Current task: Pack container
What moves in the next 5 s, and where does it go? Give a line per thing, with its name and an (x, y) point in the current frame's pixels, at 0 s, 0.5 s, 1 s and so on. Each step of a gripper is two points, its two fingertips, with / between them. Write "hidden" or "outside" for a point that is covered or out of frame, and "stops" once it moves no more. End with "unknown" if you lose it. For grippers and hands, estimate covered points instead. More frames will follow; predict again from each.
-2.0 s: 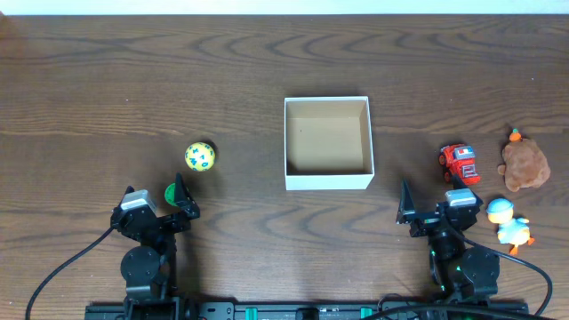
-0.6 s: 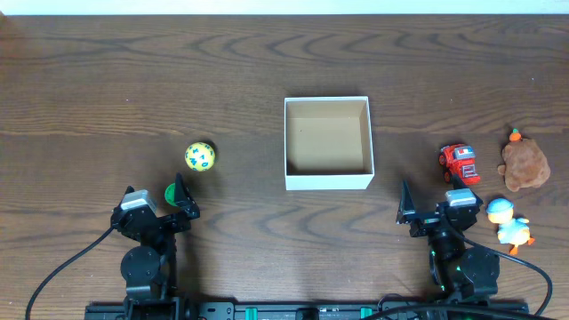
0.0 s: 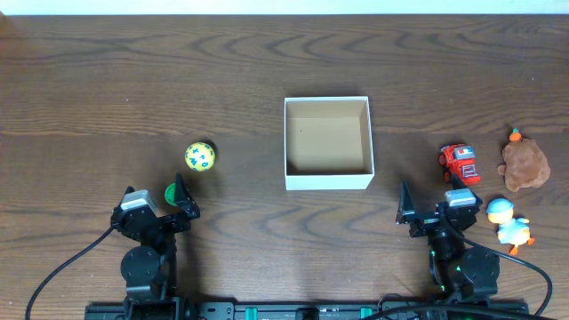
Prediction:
red toy fire truck: (460, 164) (460, 164) (460, 164) (460, 164) (460, 164) (460, 164) (459, 164) (450, 156) (407, 113) (357, 100) (344, 136)
left gripper: (130, 187)/(179, 173) (128, 185)/(177, 171) (121, 176)/(169, 162) (128, 179)/(175, 164) stops
right gripper: (404, 180)/(455, 176) (408, 181)/(459, 177) (434, 182)/(482, 181) (462, 145)/(506, 147) (458, 143)/(499, 145) (452, 150)/(486, 150) (453, 153)/(479, 151) (443, 147)/(464, 145) (396, 111)/(421, 108) (345, 102)/(371, 99) (330, 130)/(357, 130)

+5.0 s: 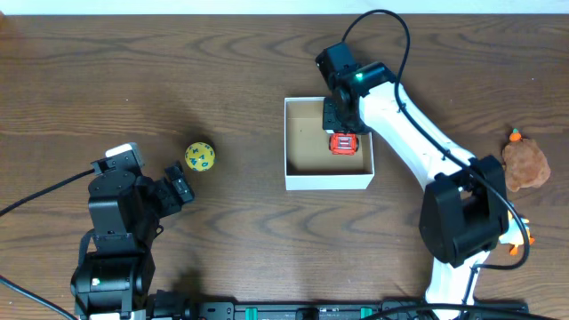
brown plush capybara: (524, 163) (524, 163) (524, 163) (524, 163) (522, 157) (520, 150) (419, 89) (343, 111) (321, 128) (317, 132) (317, 132)
right gripper: (330, 130)/(357, 130) (325, 127)/(368, 128) (437, 78)/(480, 84) (511, 131)/(550, 145) (515, 136)/(546, 150) (514, 138)/(537, 150) (414, 99)/(436, 104) (334, 119)/(356, 120) (311, 132)/(334, 135) (324, 123)/(366, 129) (435, 102)/(475, 121)

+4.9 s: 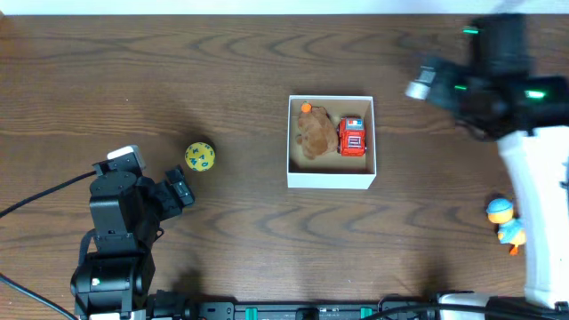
blue and orange toy duck: (509, 225) (509, 225) (485, 191) (460, 156) (416, 133) hidden (339, 164) stops
left gripper: (130, 183)/(177, 169) (130, 185)/(177, 171) (130, 185)/(177, 171) (130, 185)/(177, 171) (130, 185)/(177, 171) (130, 185)/(177, 171) (130, 186)/(177, 172) (130, 188)/(178, 173) (133, 165)/(180, 151) (158, 147)/(205, 133) (169, 164)/(214, 151)
right gripper: (416, 89)/(457, 103) (510, 155)/(545, 194) (480, 148)/(511, 173) (449, 142)/(477, 151) (401, 143)/(426, 138) (337, 162)/(360, 154) (318, 153)/(353, 148) (371, 106)/(413, 112) (436, 144)/(473, 168) (445, 157)/(483, 183) (445, 157)/(483, 183)

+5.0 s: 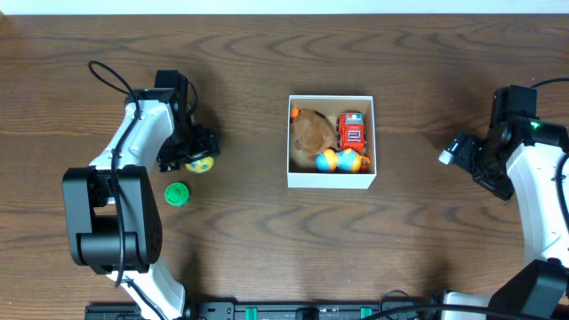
yellow ball with blue markings: (199, 158) (196, 164) (260, 101) hidden hidden (304, 165) stops
left gripper: (169, 164)/(214, 151) (181, 165)/(207, 158) (259, 106)/(277, 128) (284, 148)/(306, 164) (220, 130)/(255, 139) (164, 149)/(208, 139) (141, 198)/(188, 166) (150, 207)/(197, 177) (153, 208)/(197, 179) (156, 208)/(196, 180) (157, 199)/(190, 177)

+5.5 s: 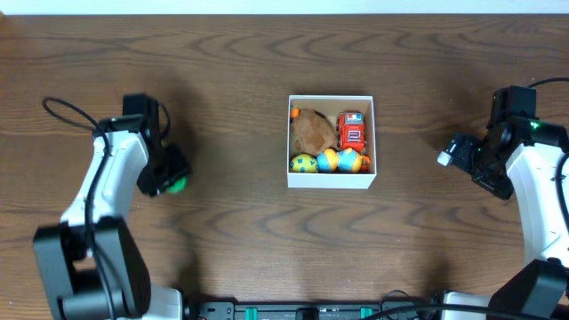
green round toy: (174, 181) hidden hidden (343, 170) stops
left gripper: (159, 190)/(185, 173) (244, 125)/(267, 129) (310, 153)/(329, 163) (273, 136)/(298, 148) (189, 116)/(230, 113) (156, 148)/(201, 137) (148, 181)/(193, 168) (141, 210)/(187, 196) (140, 216)/(186, 202) stops
right gripper: (444, 158)/(482, 183) (444, 158)/(482, 183) (444, 158)/(482, 183) (437, 153)/(476, 175) (402, 128)/(446, 136) (418, 145)/(463, 150) (427, 174)/(473, 181) (430, 202)/(477, 211) (431, 207)/(480, 213) (427, 178)/(482, 179) (420, 175)/(474, 174)

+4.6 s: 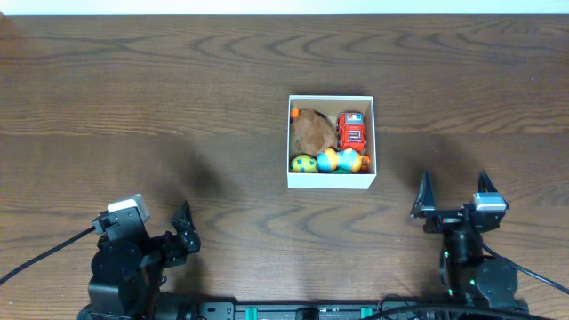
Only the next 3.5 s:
left gripper: (140, 216)/(186, 202) (140, 216)/(186, 202) (140, 216)/(186, 202) (134, 223)/(180, 209) (134, 208)/(181, 195) (137, 185)/(186, 173) stops
right gripper: (426, 172)/(483, 171) (418, 176)/(471, 174) (415, 177)/(467, 176) stops

